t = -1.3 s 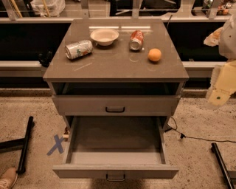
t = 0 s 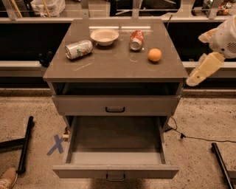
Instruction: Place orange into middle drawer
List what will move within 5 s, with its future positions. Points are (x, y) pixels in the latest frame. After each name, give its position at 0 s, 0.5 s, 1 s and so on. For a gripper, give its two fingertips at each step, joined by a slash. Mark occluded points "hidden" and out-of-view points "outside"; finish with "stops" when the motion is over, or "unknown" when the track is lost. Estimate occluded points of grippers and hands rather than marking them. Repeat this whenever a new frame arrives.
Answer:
orange: (155, 55) (155, 55) (155, 55) (155, 55) (155, 55) (155, 55) (155, 55) (157, 53) (155, 59) (151, 70) (151, 78)
robot gripper: (188, 83)/(199, 38) (176, 73)/(189, 36) (163, 64)/(179, 34) (157, 64)/(172, 37) (151, 63)/(166, 40) (147, 62)/(160, 43) (147, 58)/(155, 45) (149, 55)/(153, 44) (147, 63)/(150, 50) (144, 75)/(145, 61) (144, 84)/(145, 70)

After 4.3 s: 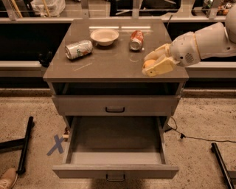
orange: (151, 67) (151, 75) (150, 92) (149, 109) (149, 117) (147, 125) (144, 133) (141, 138) (139, 136) (133, 134) (128, 132)
robot gripper: (144, 72)/(145, 59) (144, 81)/(145, 67) (144, 98)/(145, 84) (143, 114)/(144, 101) (143, 121)/(145, 109) (140, 129)/(143, 118) (138, 136)/(141, 126) (135, 141)/(139, 132) (132, 138)/(137, 130) (127, 137)/(131, 128) (122, 134)/(126, 126)

